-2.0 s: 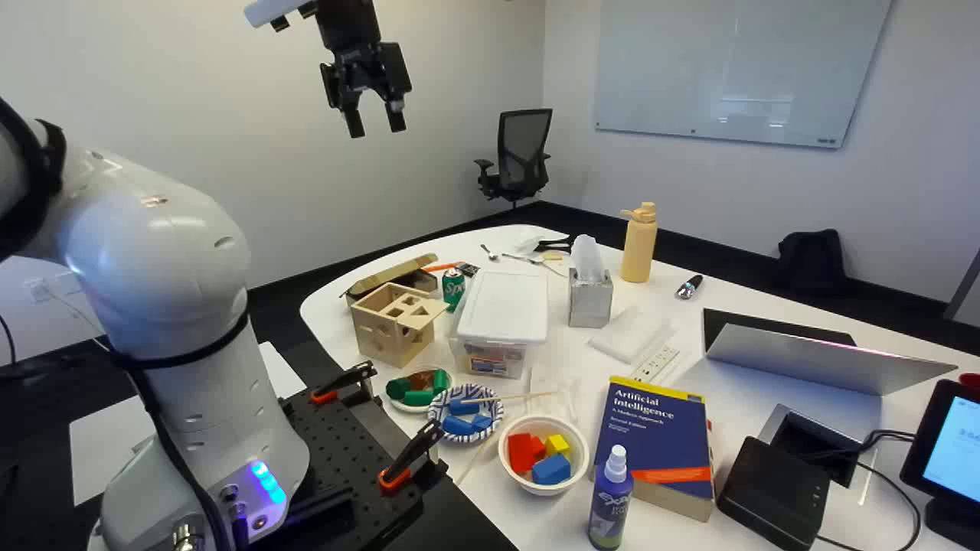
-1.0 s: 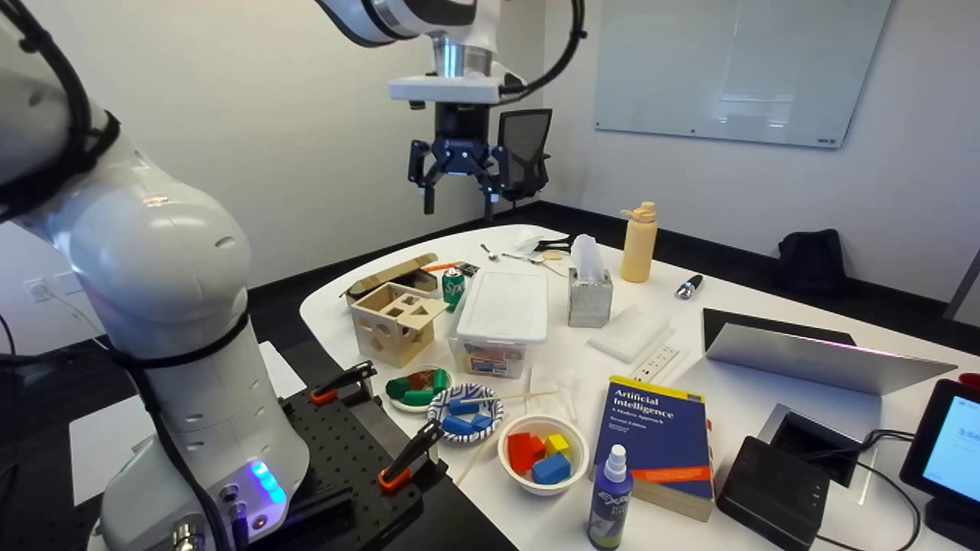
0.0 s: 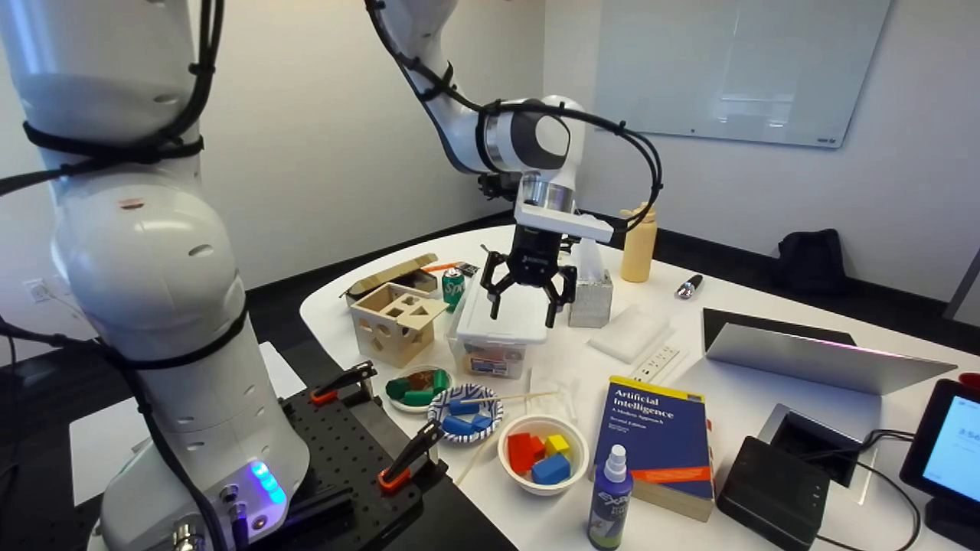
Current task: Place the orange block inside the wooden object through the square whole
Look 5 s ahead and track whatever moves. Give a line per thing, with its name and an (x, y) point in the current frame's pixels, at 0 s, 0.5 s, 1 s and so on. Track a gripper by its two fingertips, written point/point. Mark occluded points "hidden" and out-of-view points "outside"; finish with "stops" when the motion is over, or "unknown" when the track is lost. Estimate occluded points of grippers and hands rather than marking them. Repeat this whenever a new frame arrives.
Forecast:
long orange block: (521, 453) (521, 453) (521, 453) (521, 453) (521, 453) (521, 453) (521, 453) (521, 453) (518, 456) (515, 453) (523, 430)
gripper: (547, 326)/(497, 319) (547, 360)/(498, 352) (539, 383)/(492, 375) (535, 412)/(491, 405) (539, 426)/(498, 420) (540, 433)/(499, 427) (539, 438)/(498, 432) (537, 441)/(496, 434) (532, 446)/(499, 440) (523, 449)/(506, 446) (524, 448)/(507, 445)

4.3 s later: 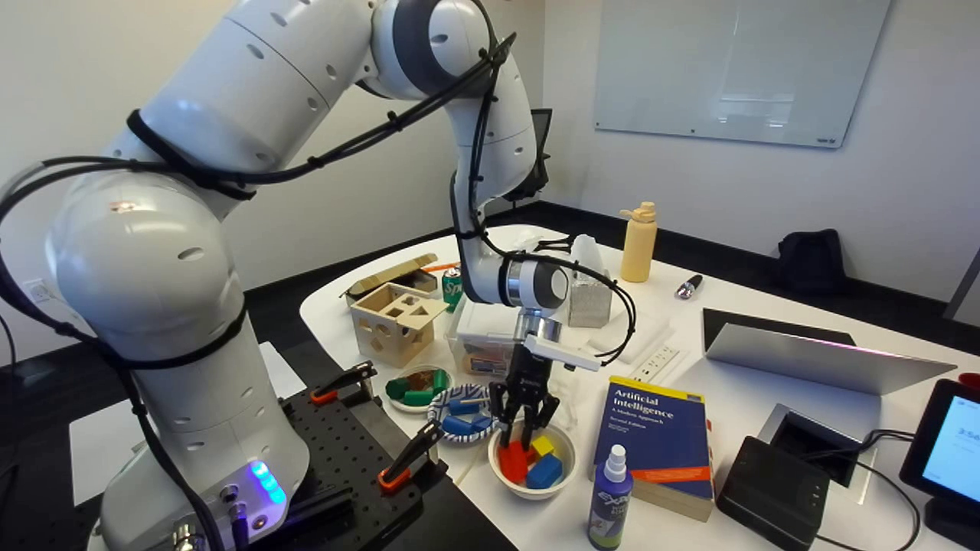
long orange block: (513, 461) (520, 438) (528, 415) (524, 382) (475, 331) (430, 298) (409, 290) (397, 293) (392, 297) stops
gripper: (523, 449)/(505, 446) (523, 449)/(506, 446) (535, 425)/(519, 423) (534, 370)/(517, 368) (481, 322)/(466, 321) (433, 285)/(419, 285) (414, 279)/(401, 280) (404, 284)/(392, 285) stops

